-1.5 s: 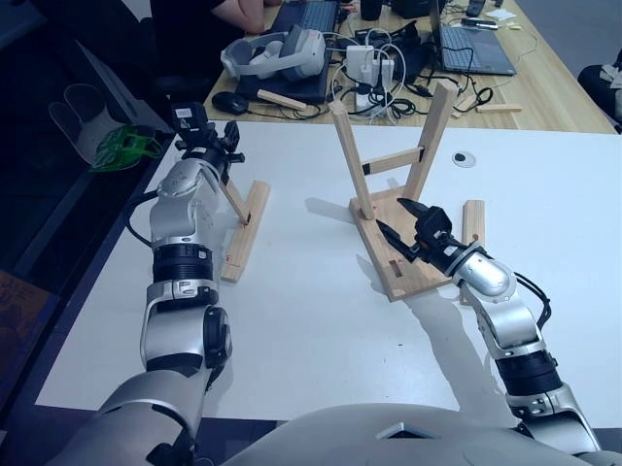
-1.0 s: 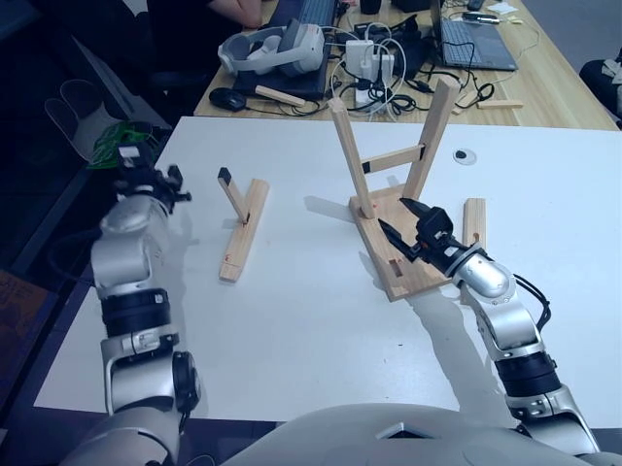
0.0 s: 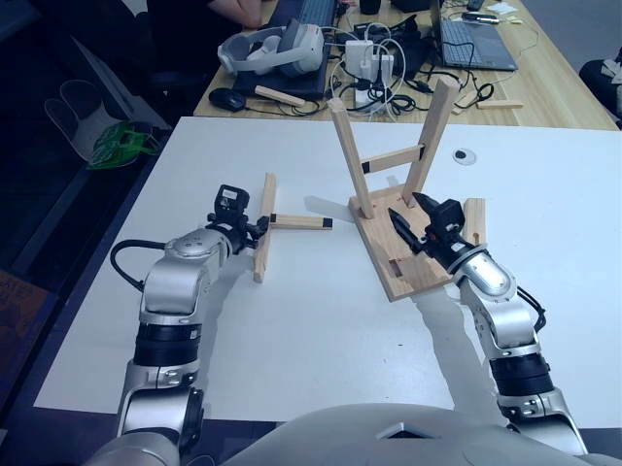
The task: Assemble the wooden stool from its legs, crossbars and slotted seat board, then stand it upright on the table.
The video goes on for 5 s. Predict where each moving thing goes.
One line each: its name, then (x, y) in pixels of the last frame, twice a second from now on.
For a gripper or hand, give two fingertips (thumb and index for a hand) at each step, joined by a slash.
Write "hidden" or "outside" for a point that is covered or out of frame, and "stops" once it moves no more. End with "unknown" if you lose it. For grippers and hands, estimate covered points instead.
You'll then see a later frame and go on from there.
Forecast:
wooden leg with black-tipped crossbar: (276, 225) (277, 227) (279, 228) (323, 194) (366, 160) (410, 126) (407, 107) (404, 89) (400, 70) (391, 41) (393, 22)
left gripper: (243, 217)/(266, 218) (246, 228)/(267, 231) (250, 240)/(267, 244) (282, 209)/(300, 220) (313, 178)/(333, 196) (345, 147)/(365, 172) (351, 136)/(373, 154) (357, 125)/(380, 136) (363, 115)/(387, 117) (356, 84)/(381, 83) (359, 66)/(385, 63)
right gripper: (389, 208)/(413, 192) (390, 207)/(415, 192) (392, 206)/(417, 191) outside outside outside outside outside (503, 107)/(514, 103) (482, 118)/(492, 115) (489, 128)/(499, 126)

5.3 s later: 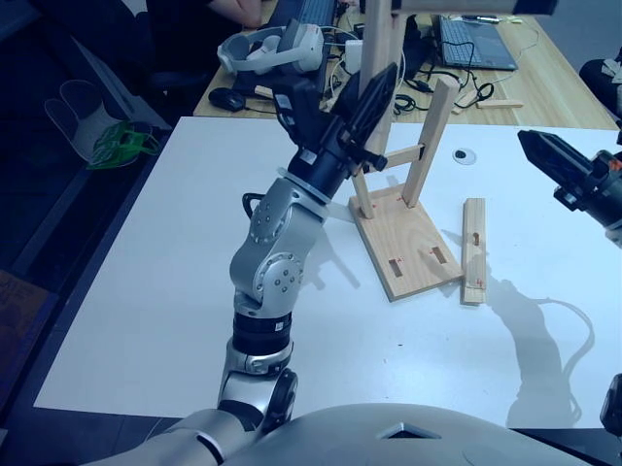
wooden leg with black-tipped crossbar: (403, 19) (434, 15) (413, 13) (392, 12) (375, 8) (430, 15) (442, 17) (442, 19) (416, 46) (352, 111) (342, 114)
left gripper: (369, 66)/(396, 64) (408, 55)/(436, 48) (388, 49)/(417, 41) (368, 42)/(397, 35) (351, 28)/(384, 16) (407, 50)/(439, 42) (418, 59)/(451, 50) (415, 62)/(462, 55) (375, 67)/(424, 68) (280, 73)/(312, 95) (291, 60)/(320, 68)
right gripper: (518, 134)/(530, 131) (441, 132)/(449, 120) (434, 129)/(442, 117) (427, 126)/(436, 113) (415, 127)/(428, 113) (414, 114)/(437, 106) (418, 120)/(440, 116) (419, 121)/(440, 115) (419, 138)/(440, 129) (416, 179)/(438, 166) (406, 195)/(427, 180)

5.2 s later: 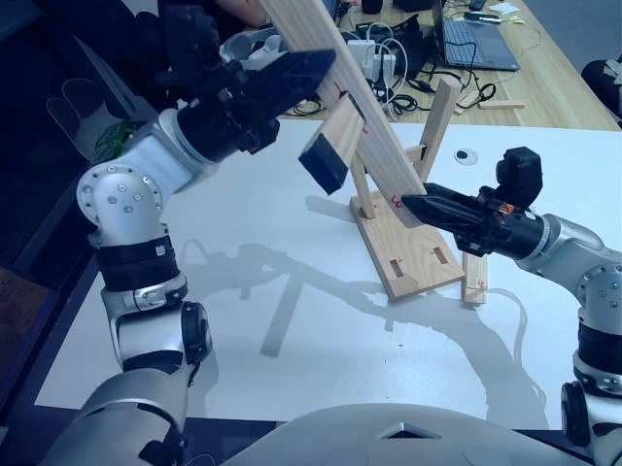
wooden stool seat with two legs and a crossbar: (401, 202) (401, 202) (401, 202) (396, 200) (377, 193) (367, 189) (367, 189) (366, 189) (367, 190) (367, 180) (371, 168)
wooden leg with black-tipped crossbar: (344, 109) (341, 97) (330, 93) (320, 77) (311, 114) (299, 158) (297, 169) (295, 179) (306, 186) (322, 184) (332, 173)
left gripper: (306, 52)/(335, 52) (298, 41)/(327, 37) (286, 41)/(312, 39) (266, 30)/(291, 24) (267, 77)/(292, 73) (264, 131)/(289, 129) (263, 148)/(285, 144) (262, 164)/(282, 158) (275, 170)/(295, 166) (293, 168)/(313, 165) (305, 158)/(324, 154)
right gripper: (401, 199)/(422, 183) (408, 197)/(425, 183) (417, 203)/(428, 188) (440, 259)/(443, 252) (395, 255)/(398, 250) (373, 249)/(378, 244) (403, 233)/(409, 229) (433, 218)/(440, 214) (441, 209)/(448, 205) (443, 199)/(450, 196) (443, 192)/(450, 189)

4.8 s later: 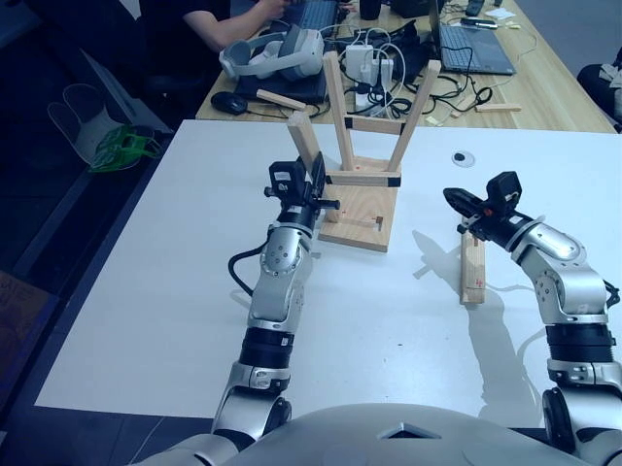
slotted wooden leg marked 4: (474, 250) (474, 250) (474, 250) (474, 250) (474, 250) (474, 250) (488, 156) (451, 15) (368, 16) (356, 19) (351, 28)
left gripper: (302, 155)/(321, 151) (310, 162)/(329, 158) (252, 78)/(307, 83) (221, 44)/(291, 52) (209, 44)/(280, 50) (197, 45)/(269, 49) (179, 34)/(251, 37) outside (333, 2)/(376, 0) (326, 1)/(364, 0) (325, 11)/(357, 13)
right gripper: (443, 191)/(450, 188) (442, 194)/(449, 190) (443, 211)/(451, 206) (447, 227)/(460, 222) (453, 243)/(473, 238) (460, 259)/(487, 254) (470, 154)/(504, 151) (430, 20)/(480, 8) (366, 51)/(417, 16) (378, 53)/(438, 7) (389, 58)/(454, 4)
human hand: (280, 4)/(292, 2) (278, 2)/(289, 1) (275, 2)/(285, 0) (276, 2)/(286, 0) (279, 2)/(290, 1) (283, 2)/(294, 1) (283, 2)/(294, 1) outside (155, 2)/(164, 11) outside outside

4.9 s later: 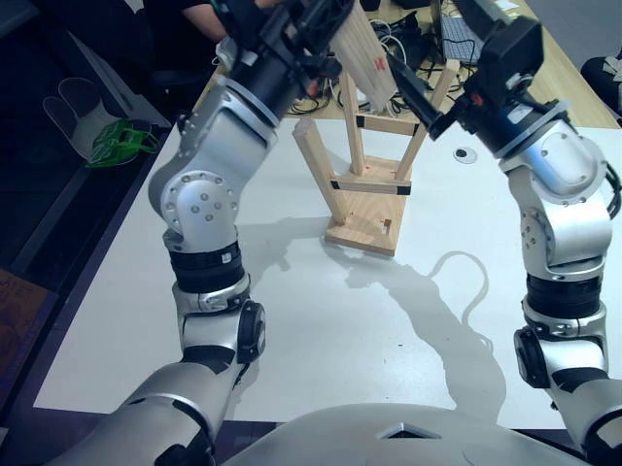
wooden leg with black-tipped crossbar: (336, 177) (336, 177) (336, 177) (336, 177) (336, 177) (336, 177) (336, 177) (336, 177) (336, 177) (343, 179) (360, 185)
slotted wooden leg marked 4: (347, 21) (367, 53) (387, 84) (402, 113) (401, 132) (400, 143) (418, 123) (465, 77) (505, 67) (500, 117) (495, 143)
left gripper: (321, 0)/(354, 0) (342, 53)/(370, 64) (362, 107)/(386, 128) (379, 153)/(399, 182) (376, 169)/(397, 198) (375, 177)/(396, 207) (382, 142)/(399, 181) (392, 92)/(403, 144) (210, 14)/(290, 17) (249, 80)/(308, 101) (276, 94)/(330, 117)
right gripper: (388, 54)/(455, 0) (393, 72)/(453, 18) (397, 89)/(451, 36) (400, 106)/(447, 57) (393, 121)/(439, 89) (388, 129)/(434, 107) (410, 100)/(451, 83) (444, 59)/(476, 50) (538, 18)/(563, 21) (525, 78)/(544, 82) (520, 108)/(539, 112)

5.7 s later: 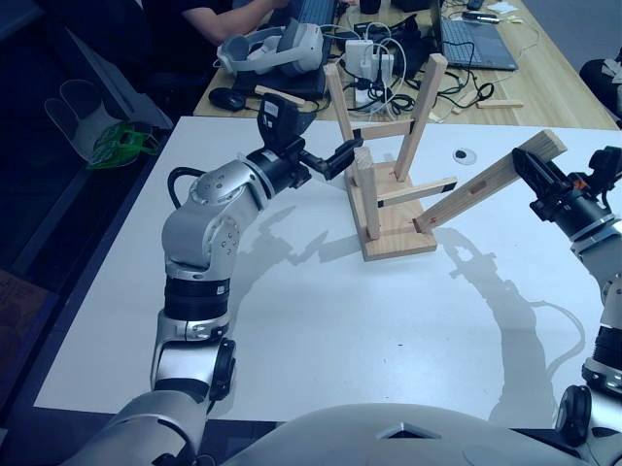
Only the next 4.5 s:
wooden leg with black-tipped crossbar: (383, 193) (383, 193) (383, 193) (397, 191) (391, 194) (390, 195) (397, 198) (403, 203) (409, 201) (413, 200)
slotted wooden leg marked 4: (489, 181) (491, 181) (484, 182) (484, 174) (466, 172) (457, 171) (463, 175) (469, 176) (472, 171) (473, 168)
left gripper: (314, 114)/(362, 141) (315, 114)/(363, 140) (315, 114)/(363, 140) (316, 113)/(363, 137) (317, 117)/(365, 140) (318, 120)/(366, 143) (322, 122)/(370, 145) (327, 124)/(375, 147) stops
right gripper: (514, 149)/(533, 153) (518, 149)/(536, 152) (509, 149)/(528, 152) (505, 140)/(522, 141) (478, 138)/(496, 137) (464, 138)/(482, 136) (471, 145)/(490, 142) (473, 155)/(496, 151) (466, 165)/(496, 157) (462, 172)/(497, 160)

